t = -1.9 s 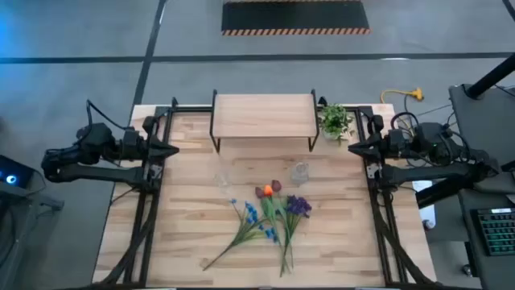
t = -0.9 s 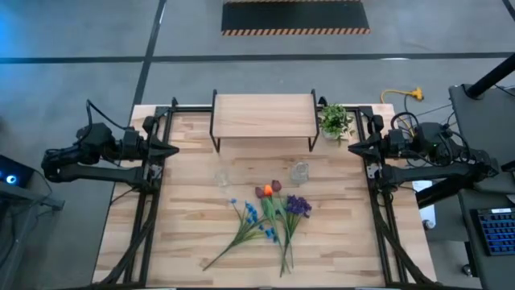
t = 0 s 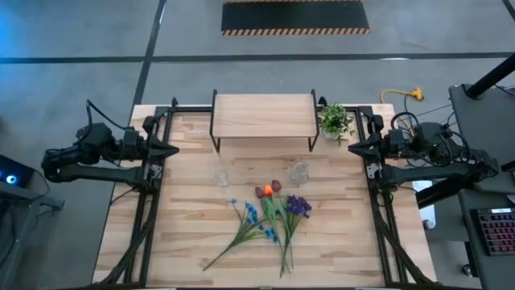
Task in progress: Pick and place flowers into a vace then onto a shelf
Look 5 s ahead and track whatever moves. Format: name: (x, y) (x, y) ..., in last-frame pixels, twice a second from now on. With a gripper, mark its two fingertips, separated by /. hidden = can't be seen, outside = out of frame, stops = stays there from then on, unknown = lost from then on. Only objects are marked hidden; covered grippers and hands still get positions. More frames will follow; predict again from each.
robot's left gripper: (188, 152)/(188, 152) (188, 152)/(188, 152) (186, 145)/(186, 145) (199, 146)/(199, 146) (199, 183)/(199, 183) (191, 211)/(191, 211) (181, 209)/(181, 209) (184, 202)/(184, 202) stops
robot's right gripper: (347, 150)/(346, 149) (348, 147)/(347, 147) (349, 140)/(349, 140) (325, 171)/(324, 170) (302, 174)/(302, 173) (293, 196)/(293, 195) (286, 210)/(286, 210) (276, 209)/(277, 209) (273, 202)/(276, 200) (278, 207)/(280, 206) (285, 225)/(287, 224)

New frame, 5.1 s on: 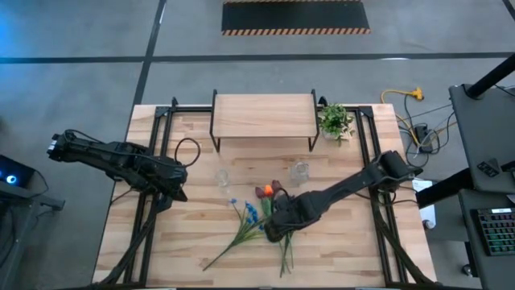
dark purple tulip: (281, 212) (281, 212) (281, 212) (281, 212) (281, 212) (279, 212) (270, 209) (255, 192) (238, 168) (227, 150) (220, 144)
robot's left gripper: (185, 200)/(185, 200) (185, 200)/(185, 200) (186, 200)/(186, 200) (187, 200)/(187, 200) (187, 200)/(187, 200) (187, 200)/(187, 200) (187, 200)/(187, 200) (194, 196)/(194, 196) (205, 189)/(205, 189) (199, 171)/(199, 171) (194, 166)/(194, 166)
robot's right gripper: (283, 227)/(285, 226) (284, 226)/(288, 224) (284, 223)/(289, 221) (284, 223)/(288, 221) (284, 225)/(286, 224) (285, 223)/(287, 222) (279, 222)/(279, 222) (269, 202)/(269, 202) (249, 182)/(249, 182) (238, 163)/(238, 163) (231, 157)/(231, 157)

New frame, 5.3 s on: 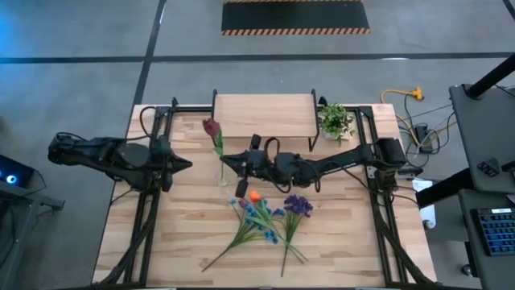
dark purple tulip: (216, 141) (214, 141) (213, 142) (217, 139) (226, 147) (228, 151) stops
robot's right gripper: (220, 156)/(220, 156) (218, 158)/(218, 158) (219, 157)/(219, 157) (220, 158)/(220, 157) (218, 161)/(220, 156) (220, 171)/(222, 165) (252, 194)/(253, 189) (263, 213)/(263, 210) (269, 223)/(271, 218) (272, 224)/(274, 221) (276, 231)/(277, 228)

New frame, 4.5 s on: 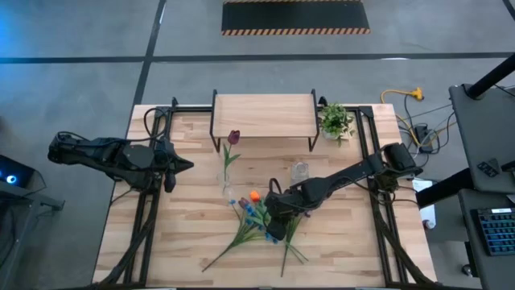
orange tulip: (269, 217) (269, 217) (269, 217) (268, 217) (268, 217) (267, 217) (262, 211) (256, 205) (254, 199) (236, 184) (230, 169)
robot's right gripper: (272, 224)/(274, 221) (276, 231)/(277, 228) (275, 229)/(276, 226) (274, 232)/(276, 230) (273, 228)/(275, 225) (273, 226)/(274, 224) (270, 224)/(270, 224) (267, 215)/(267, 215) (266, 211)/(266, 211) (246, 197)/(246, 197) (226, 180)/(226, 180)

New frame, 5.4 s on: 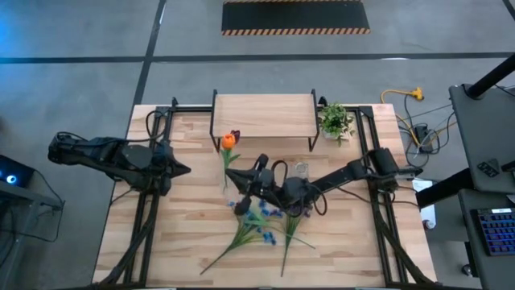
orange tulip: (228, 158) (224, 152) (221, 149) (219, 148) (219, 150) (225, 160) (231, 163) (237, 171) stops
robot's left gripper: (193, 172)/(193, 172) (193, 171)/(193, 171) (193, 170)/(193, 170) (193, 170)/(193, 170) (193, 169)/(193, 169) (193, 169)/(193, 169) (193, 169)/(193, 169) (193, 169)/(193, 169) (194, 171)/(194, 171) (209, 186)/(209, 186) (199, 193)/(199, 193)
robot's right gripper: (225, 168)/(225, 168) (222, 161)/(222, 161) (220, 160)/(220, 160) (219, 157)/(219, 157) (218, 160)/(218, 159) (217, 162)/(219, 158) (216, 179)/(218, 174) (235, 197)/(236, 193) (268, 229)/(269, 225) (270, 239)/(271, 235) (268, 231)/(270, 224)

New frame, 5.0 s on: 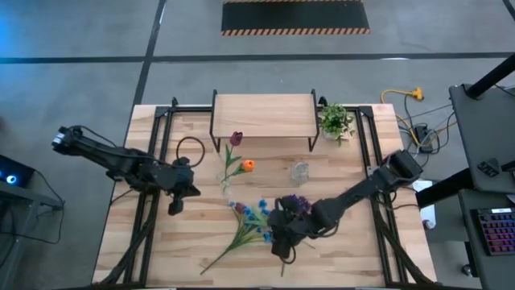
dusky pink tulip: (262, 222) (262, 222) (262, 222) (262, 222) (262, 222) (262, 222) (262, 222) (261, 222) (260, 224) (249, 218) (241, 216)
robot's left gripper: (199, 193)/(199, 193) (202, 201)/(202, 201) (200, 215)/(200, 215) stops
robot's right gripper: (268, 231)/(270, 224) (271, 230)/(273, 223) (272, 235)/(273, 228) (271, 231)/(273, 226) (271, 229)/(273, 225) (272, 227)/(273, 224) (271, 229)/(272, 225) (271, 227)/(272, 226) (271, 229)/(271, 229) (269, 220)/(269, 220) (244, 217)/(244, 217)

